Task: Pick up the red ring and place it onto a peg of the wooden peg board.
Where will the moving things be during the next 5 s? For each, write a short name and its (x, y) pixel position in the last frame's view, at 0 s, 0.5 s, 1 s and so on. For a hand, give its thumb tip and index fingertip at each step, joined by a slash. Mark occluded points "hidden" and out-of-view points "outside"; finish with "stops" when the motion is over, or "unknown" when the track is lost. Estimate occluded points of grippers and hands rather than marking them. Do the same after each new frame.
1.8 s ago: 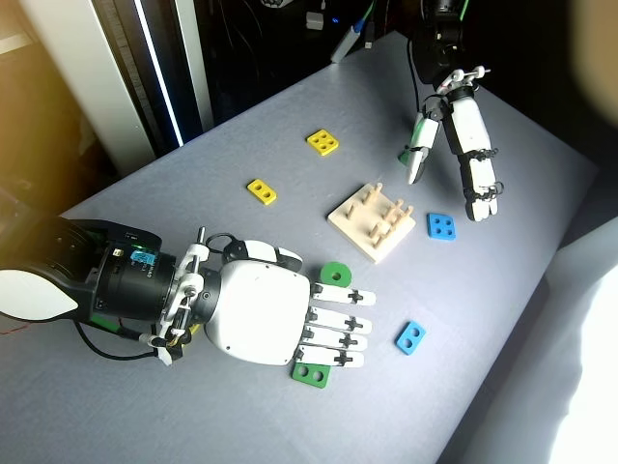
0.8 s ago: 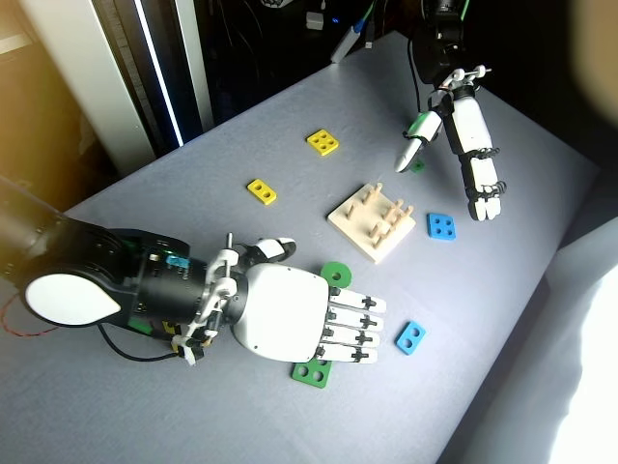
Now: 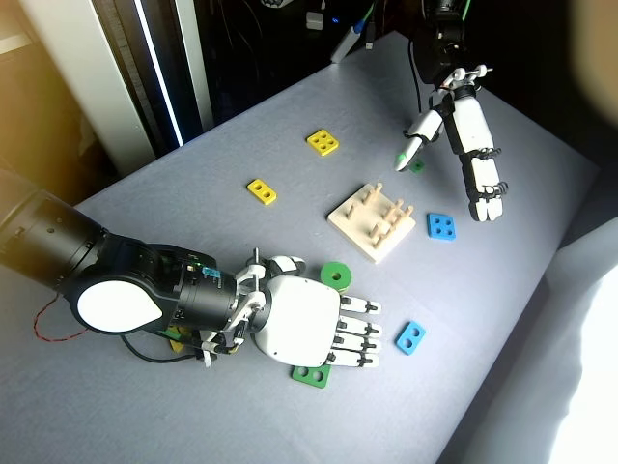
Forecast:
green ring: (335, 276) (335, 276) hidden hidden hidden hidden hidden hidden (337, 291) stops
left robot hand: (303, 264)/(380, 308) (309, 270)/(382, 304) (314, 271)/(380, 299) (318, 272)/(378, 294) (323, 274)/(376, 289) (320, 265)/(373, 278) (318, 257)/(369, 266) (308, 256)/(376, 280) (296, 259)/(382, 301) (294, 273)/(379, 320) (301, 273)/(379, 318)

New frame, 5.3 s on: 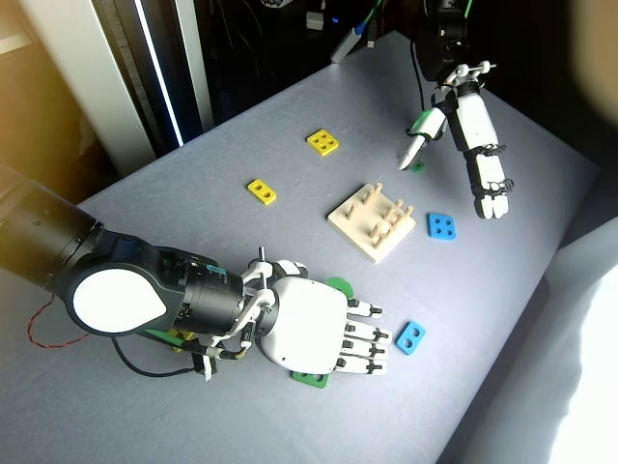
left robot hand: (305, 271)/(380, 311) (306, 273)/(374, 310) (310, 283)/(367, 310) (320, 283)/(368, 308) (320, 284)/(361, 308) (323, 283)/(359, 305) (324, 281)/(359, 301) (325, 280)/(359, 299) (329, 268)/(365, 283) (338, 231)/(377, 241) (346, 193)/(382, 197)

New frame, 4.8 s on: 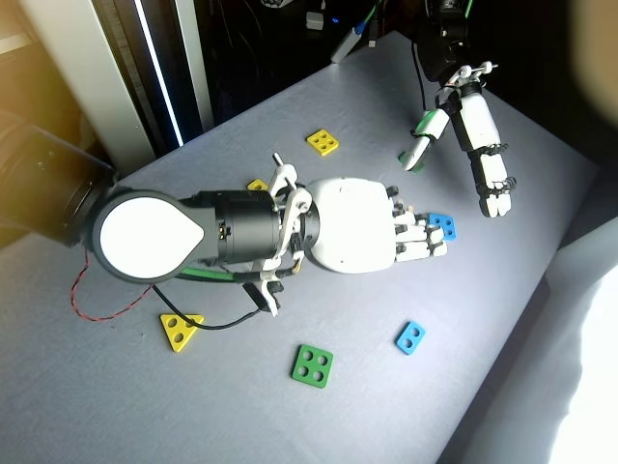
left robot hand: (346, 200)/(383, 206) (346, 182)/(381, 183) (348, 170)/(381, 168) (352, 171)/(385, 169) (353, 175)/(387, 173) (352, 177)/(386, 175) (349, 184)/(384, 182) (346, 191)/(382, 188) (343, 195)/(378, 192) (340, 199)/(374, 197) (336, 198)/(402, 190)
right robot hand: (406, 168)/(491, 215) (406, 168)/(491, 215) (406, 168)/(491, 215) (406, 168)/(493, 215) (407, 168)/(494, 216) (407, 168)/(493, 217) (408, 169)/(496, 216) (410, 169)/(498, 216) (412, 169)/(499, 215) (414, 168)/(501, 215) (422, 164)/(507, 210)

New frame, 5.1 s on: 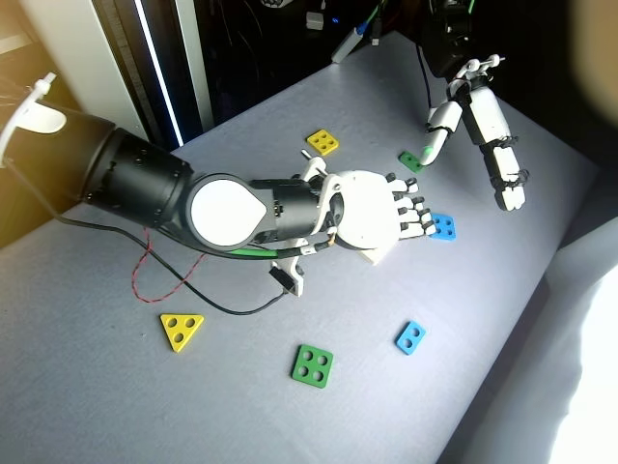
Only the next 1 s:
left robot hand: (335, 197)/(411, 188) (309, 198)/(425, 225) (292, 137)/(453, 171)
right robot hand: (424, 162)/(509, 209) (429, 145)/(522, 188) (450, 76)/(601, 100)

